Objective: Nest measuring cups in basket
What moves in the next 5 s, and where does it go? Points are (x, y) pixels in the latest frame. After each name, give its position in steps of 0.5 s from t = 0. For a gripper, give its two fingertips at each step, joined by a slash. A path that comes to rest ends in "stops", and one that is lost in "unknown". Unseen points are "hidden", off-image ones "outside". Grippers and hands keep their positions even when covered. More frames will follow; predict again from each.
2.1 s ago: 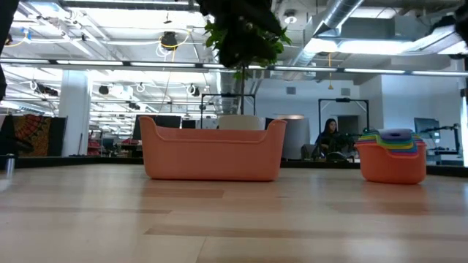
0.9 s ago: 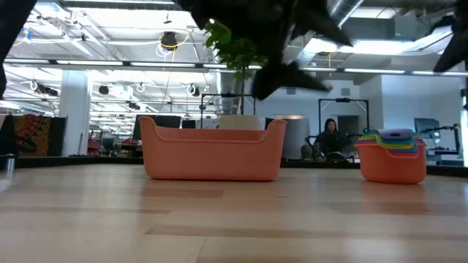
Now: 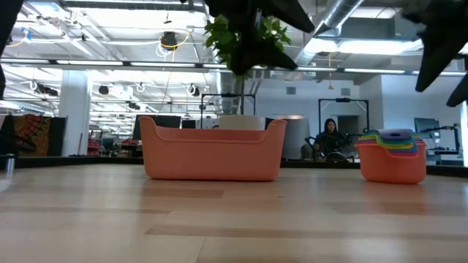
stack of colorful measuring cups: (391, 156) (391, 156) (391, 156) (388, 156) (380, 156) (370, 155) (361, 154) (355, 154) (349, 154) stops
robot's left gripper: (297, 69)/(312, 33) (275, 72)/(283, 55) (270, 75)/(276, 60) (262, 80)/(268, 65) (256, 82)/(262, 67) (243, 70)/(247, 57) (228, 58)/(231, 41) (254, 46)/(267, 2) (267, 63)/outside (275, 103)/(313, 26) (330, 158)/(378, 81)
robot's right gripper: (413, 90)/(445, 106) (393, 109)/(405, 113) (390, 116)/(410, 125) (387, 141)/(405, 147) (374, 152)/(387, 160) (360, 147)/(367, 154) (365, 139)/(378, 152) (351, 121)/(363, 141) (344, 110)/(353, 133) (325, 89)/(336, 113) (358, 31)/(363, 60)

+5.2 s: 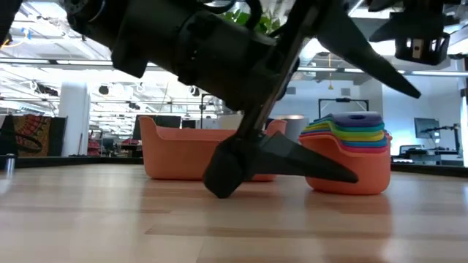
stack of colorful measuring cups: (347, 153) (347, 153) (345, 151) (343, 147) (335, 128) (312, 82) (277, 46) (224, 73) (214, 102) (217, 72) (223, 90)
robot's left gripper: (356, 177)/(411, 96) (358, 170)/(402, 106) (365, 159)/(389, 124) (370, 151)/(381, 135) (392, 110)/(402, 91) (395, 59)/(402, 38) (311, 14)/outside (237, 70)/(243, 55) (240, 89)/(245, 77) (248, 56)/(253, 43) (254, 71)/(258, 56)
robot's right gripper: (374, 11)/(375, 42) outside/(396, 28) (395, 1)/(393, 28) (395, 1)/(393, 27) outside/(396, 19) outside/(402, 6) outside/(401, 11) outside/(400, 14) outside/(403, 12) stops

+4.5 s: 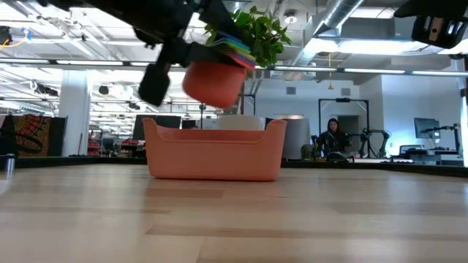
stack of colorful measuring cups: (217, 72) (223, 90) (231, 112) (236, 131) (237, 140) (236, 144) (231, 150) stops
robot's left gripper: (248, 56)/(253, 43) (254, 71)/(258, 56) (261, 102)/(265, 90) (260, 120)/(265, 106) (264, 118)/(274, 90) (264, 121)/(276, 87) (255, 96)/(270, 52) (162, 36)/(176, 6) (112, 84)/(123, 75) (115, 93)/(121, 87) (115, 97)/(117, 96)
robot's right gripper: outside/(403, 14) outside/(406, 13) outside/(410, 12) outside/(420, 15) outside/(422, 16) outside/(422, 15) (435, 9)/(430, 32) (343, 74)/(349, 98) (211, 123)/(227, 144) (166, 102)/(180, 118) (226, 102)/(246, 116)

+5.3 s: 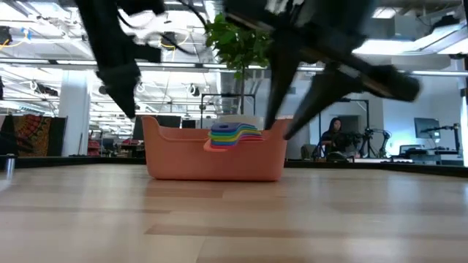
stack of colorful measuring cups: (231, 150) (231, 150) (230, 150) (229, 150) (227, 150) (220, 149) (217, 148) stops
robot's left gripper: (132, 111)/(133, 115) (144, 144)/(144, 148) (148, 142)/(149, 146) (148, 143)/(147, 146) (148, 142)/(147, 146) (146, 143)/(144, 147) (148, 110)/(148, 109) (182, 15)/(182, 13) (183, 12)/(183, 12) (144, 7)/(144, 7) (155, 18)/(155, 18)
robot's right gripper: (267, 130)/(287, 139) (248, 133)/(267, 142) (226, 128)/(244, 138) (237, 130)/(256, 141) (256, 161)/(276, 169) (203, 144)/(220, 155) (217, 76)/(232, 88) outside outside (325, 2)/(325, 3) (356, 9)/(356, 9)

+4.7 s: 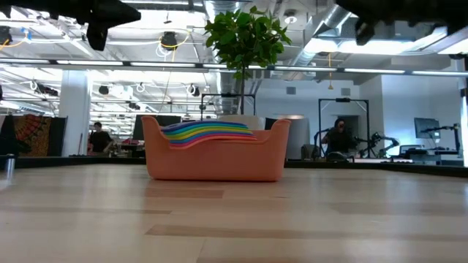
robot's left gripper: (142, 16)/(142, 16) (166, 14)/(166, 14) (164, 24)/(164, 24) (142, 52)/(142, 52) (123, 60)/(123, 60) (117, 71)/(117, 71) stops
robot's right gripper: outside (371, 11)/(371, 11) (392, 19)/(392, 19) (392, 24)/(391, 25) (392, 30)/(391, 30) (393, 42)/(393, 43) (389, 51)/(389, 51) (385, 60)/(385, 61) (386, 49)/(386, 50) (392, 48)/(391, 49) (382, 58)/(377, 62)

